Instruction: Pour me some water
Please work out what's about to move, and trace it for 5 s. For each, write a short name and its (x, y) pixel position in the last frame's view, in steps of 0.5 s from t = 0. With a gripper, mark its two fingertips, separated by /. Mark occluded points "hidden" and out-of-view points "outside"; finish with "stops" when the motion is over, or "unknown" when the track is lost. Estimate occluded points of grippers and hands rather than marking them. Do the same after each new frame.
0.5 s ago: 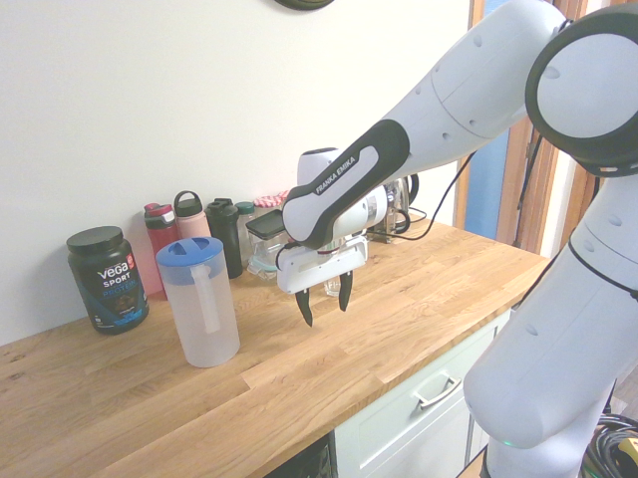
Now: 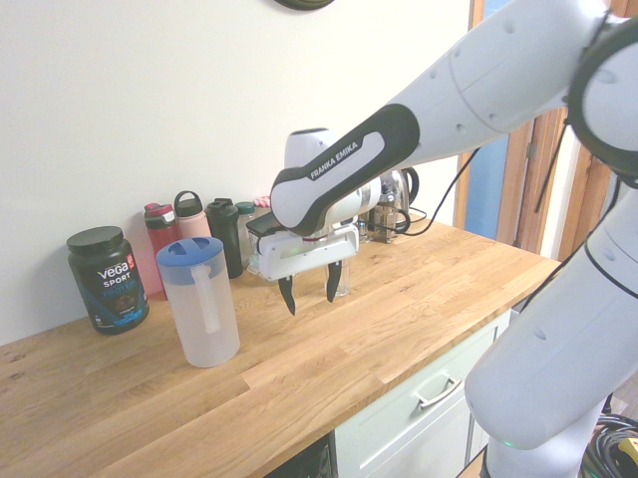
translucent pitcher with blue lid: (200, 302) (200, 302) (200, 302) (200, 302) (199, 302) (197, 304) (231, 295) (292, 282) (368, 267) (427, 250) (416, 229)
robot gripper with black fingers: (294, 315)/(330, 303) (241, 310)/(283, 299) (189, 306)/(236, 296) (181, 303)/(220, 294) (185, 302)/(213, 294) (193, 304)/(210, 296) (237, 286)/(253, 271) (305, 267)/(319, 253) (387, 249)/(397, 239) (449, 230)/(456, 223) (433, 206)/(437, 201)

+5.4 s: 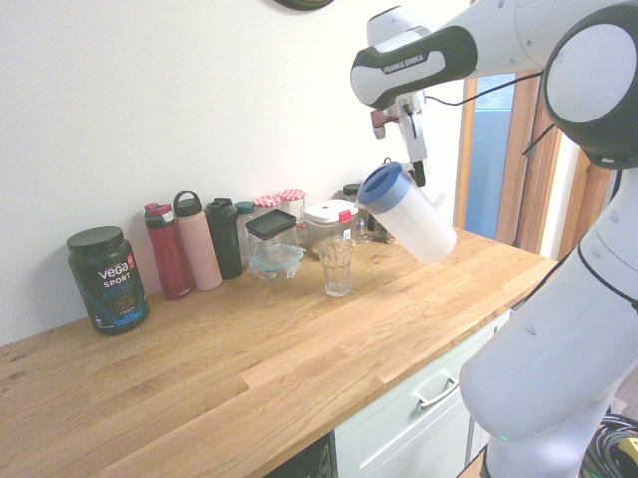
translucent pitcher with blue lid: (408, 212) (401, 223) (389, 233) (392, 231) (392, 221) (394, 227) (382, 245) (315, 249) (259, 266) (205, 284) (192, 295)
robot gripper with black fingers: (421, 187)/(423, 182) (403, 199)/(407, 195) (388, 209)/(392, 205) (394, 207)/(398, 203) (405, 202)/(409, 197) (416, 203)/(422, 198) (408, 226)/(420, 221) (335, 239)/(352, 228) (272, 259)/(289, 250) (209, 280)/(225, 273) (193, 293)/(209, 288)

